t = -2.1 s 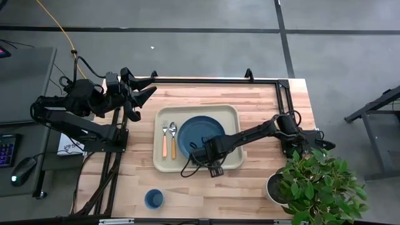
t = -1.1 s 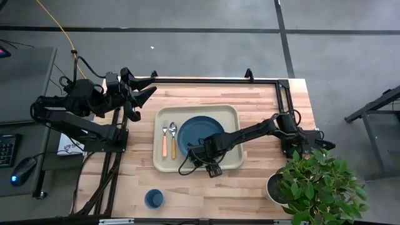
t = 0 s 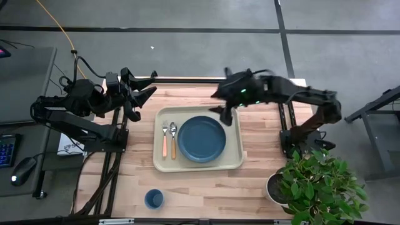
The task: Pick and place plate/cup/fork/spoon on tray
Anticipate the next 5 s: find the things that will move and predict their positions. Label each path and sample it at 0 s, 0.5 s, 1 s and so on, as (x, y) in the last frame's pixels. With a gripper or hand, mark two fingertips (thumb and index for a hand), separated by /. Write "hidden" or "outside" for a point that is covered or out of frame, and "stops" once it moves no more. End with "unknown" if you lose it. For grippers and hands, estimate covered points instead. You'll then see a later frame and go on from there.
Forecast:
robot's left gripper: (155, 80)/(156, 87) (157, 81)/(159, 89) (160, 86)/(161, 94) (167, 106)/(167, 114) (169, 106)/(168, 114) (169, 106)/(168, 114) (169, 106)/(168, 114) (171, 127)/(169, 135) (160, 178)/(156, 186) (159, 188)/(155, 196) (156, 186)/(152, 193)
robot's right gripper: (209, 111)/(211, 99) (227, 99)/(230, 87) (225, 110)/(228, 99) (225, 107)/(225, 97) (225, 108)/(225, 97) (225, 108)/(225, 97) (225, 108)/(225, 97) (225, 108)/(225, 97) (225, 112)/(225, 102) stops

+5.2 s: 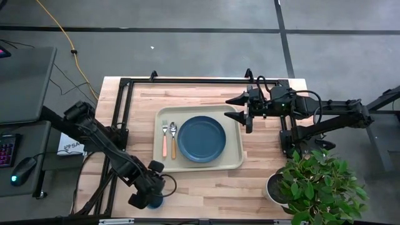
blue cup: (154, 199) (154, 199) (152, 194) (180, 144) (204, 126) (223, 109) stops
robot's left gripper: (156, 186)/(152, 193) (157, 186)/(154, 192) (155, 184)/(155, 184) (174, 136)/(174, 136) (207, 104)/(207, 104) (218, 102)/(218, 102) (219, 106)/(219, 106) (219, 108)/(219, 108) (218, 107)/(219, 109) (218, 104)/(221, 108) (217, 100)/(222, 107)
robot's right gripper: (225, 114)/(225, 103) (225, 114)/(226, 103) (225, 115)/(226, 104) (225, 106)/(225, 96) (230, 96)/(230, 86) stops

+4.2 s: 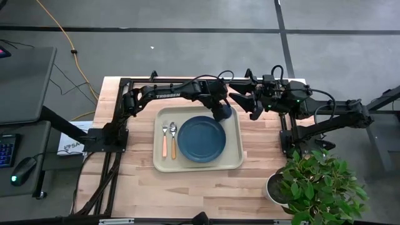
robot's left gripper: (218, 106)/(220, 109) (218, 103)/(222, 109) (217, 97)/(222, 104) (210, 59)/(215, 66) (190, 62)/(192, 73) (189, 82)/(190, 96) (186, 85)/(187, 100) (178, 83)/(179, 97) (152, 76)/(152, 89) (136, 73)/(135, 84) (127, 79)/(126, 92)

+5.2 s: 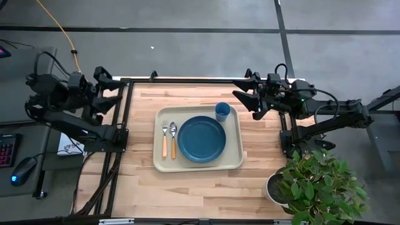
robot's left gripper: (126, 84)/(123, 96) (125, 88)/(122, 100) (132, 94)/(129, 107) (128, 85)/(127, 95) (134, 91)/(133, 97) (134, 103)/(134, 103) (136, 108)/(136, 108) (139, 113)/(139, 113) (142, 118)/(142, 118) (152, 131)/(152, 131) (153, 142)/(153, 142)
robot's right gripper: (234, 91)/(232, 81) (232, 90)/(232, 81) (231, 92)/(231, 82) (230, 92)/(230, 83) (230, 93)/(230, 84) (230, 93)/(230, 84) (229, 94)/(229, 84) (229, 94)/(229, 85) (229, 95)/(229, 85) (228, 96)/(228, 87) (226, 99)/(227, 90)

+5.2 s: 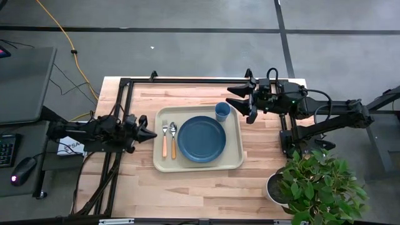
robot's right gripper: (226, 99)/(227, 90) (227, 100)/(227, 91) (246, 102)/(245, 95) (267, 107)/(267, 107) (268, 115)/(268, 115) (260, 122)/(260, 122) (259, 122)/(259, 122) (250, 132)/(250, 132) stops

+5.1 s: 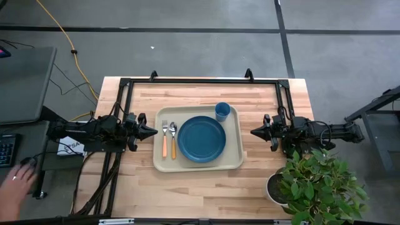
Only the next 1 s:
human hand: (5, 181)/(18, 166) (8, 172)/(23, 158) (10, 173)/(22, 160)

